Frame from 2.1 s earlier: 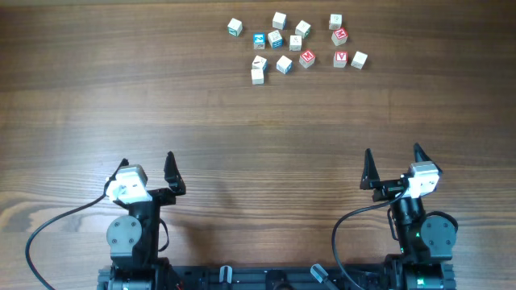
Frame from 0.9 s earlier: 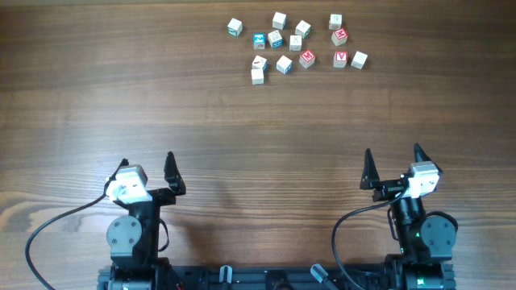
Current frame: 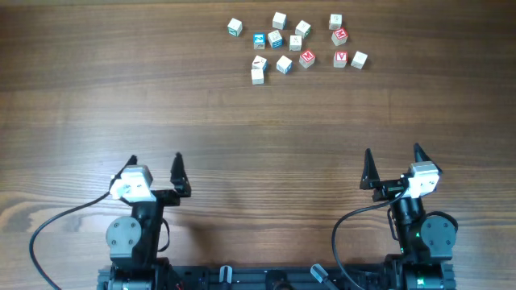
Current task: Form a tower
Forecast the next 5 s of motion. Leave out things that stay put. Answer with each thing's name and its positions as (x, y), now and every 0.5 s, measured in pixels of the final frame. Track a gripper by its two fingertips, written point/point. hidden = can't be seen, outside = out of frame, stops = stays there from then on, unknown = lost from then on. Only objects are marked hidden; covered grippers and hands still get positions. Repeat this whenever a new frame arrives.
robot's left gripper: (136, 157)/(178, 155) (143, 153)/(185, 158) (147, 154)/(189, 160) (141, 133)/(186, 140) (174, 40)/(219, 45) (232, 39)/(269, 41) (235, 79)/(268, 73) (256, 83)/(264, 82) (229, 104)/(237, 104) (201, 152)/(211, 151) (193, 163)/(206, 161)

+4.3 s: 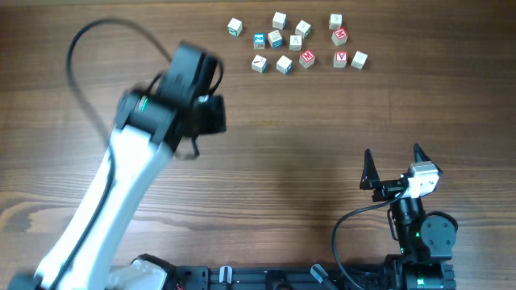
robot's left gripper: (205, 117)/(214, 116) (191, 157)/(203, 155) (183, 169)/(219, 163) (180, 148)/(218, 141) (143, 135)/(192, 127) (116, 139)/(156, 114) (123, 137)/(162, 111) stops
robot's right gripper: (368, 150)/(413, 145) (368, 150)/(413, 145) (368, 150)/(413, 144) (368, 150)/(413, 144) (368, 150)/(413, 144) (389, 140)/(398, 148) (366, 87)/(399, 97) (309, 13)/(346, 16) (273, 44)/(299, 42) (281, 39)/(303, 38) (291, 40)/(300, 39)

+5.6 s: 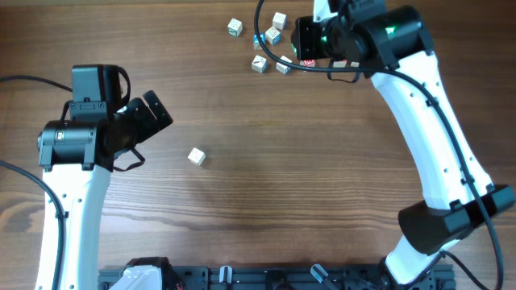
white letter block: (297, 48) hidden hidden hidden hidden hidden hidden (194, 153) stops
robot's left gripper: (123, 137)/(162, 112) (58, 178)/(78, 131) (50, 212)/(57, 161) stops
robot's right gripper: (293, 40)/(305, 38) (239, 100)/(250, 98) (203, 141)/(211, 134) (196, 154)/(203, 146) (191, 153)/(197, 144) (187, 157)/(194, 148) (187, 155)/(195, 145) (181, 166)/(205, 137) (248, 74)/(289, 62) (300, 54)/(334, 55) (300, 59)/(319, 59)

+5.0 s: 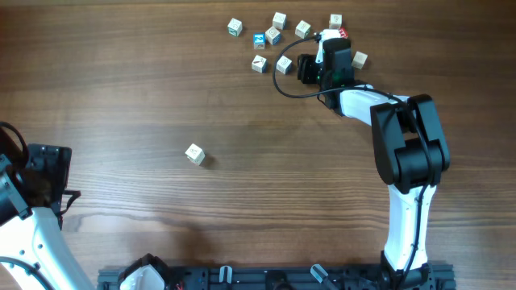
block with red M face: hidden hidden hidden hidden hidden (218, 151) (218, 151) (212, 150) (201, 149) (194, 149) (193, 148)
robot's left gripper: (51, 212)/(58, 161) (50, 211)/(58, 161) (57, 192)/(73, 145) (63, 190)/(79, 144) (71, 182)/(85, 137) (71, 177)/(89, 134) (72, 174)/(90, 131) (71, 171)/(88, 129) stops
robot's right gripper: (300, 59)/(319, 59) (306, 46)/(316, 45) (213, 114)/(221, 108) (195, 146)/(203, 136) (196, 142)/(207, 126) (222, 153)/(244, 128) (217, 163)/(235, 136) (218, 156)/(223, 148) (199, 144)/(205, 135) (195, 156)/(201, 146) (187, 164)/(205, 135)

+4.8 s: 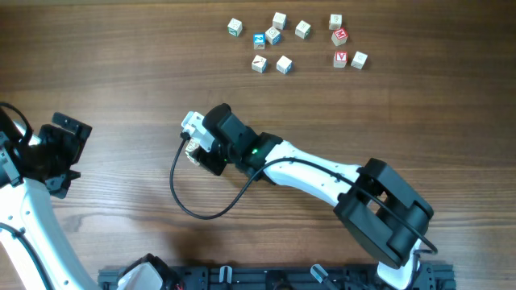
robot's left gripper: (70, 171)/(88, 128) (78, 163)/(100, 124) (147, 147)/(174, 113) (173, 158)/(198, 127) (178, 160)/(207, 131) (183, 165)/(209, 136) (186, 169)/(209, 145) (190, 165)/(206, 148) (192, 163)/(204, 150) (192, 163)/(203, 151) (189, 167)/(207, 147)
robot's right gripper: (192, 155)/(199, 142) (198, 142)/(225, 114) (310, 106)/(348, 111) (313, 106)/(352, 111) stops

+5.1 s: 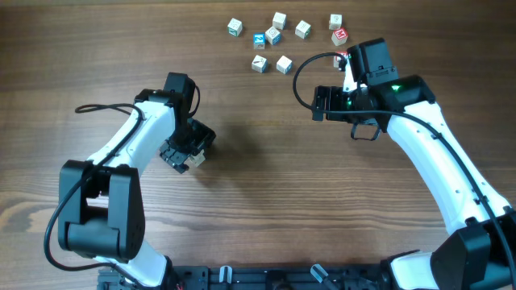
robot's left gripper: (188, 167)/(207, 146) (193, 162)/(203, 151) (189, 167)/(207, 147) (185, 172)/(211, 145) (190, 166)/(207, 149) (183, 176)/(211, 151) (163, 144)/(204, 137) (174, 140)/(209, 157) (181, 143)/(209, 163) (179, 143)/(205, 165) (182, 149)/(205, 170)

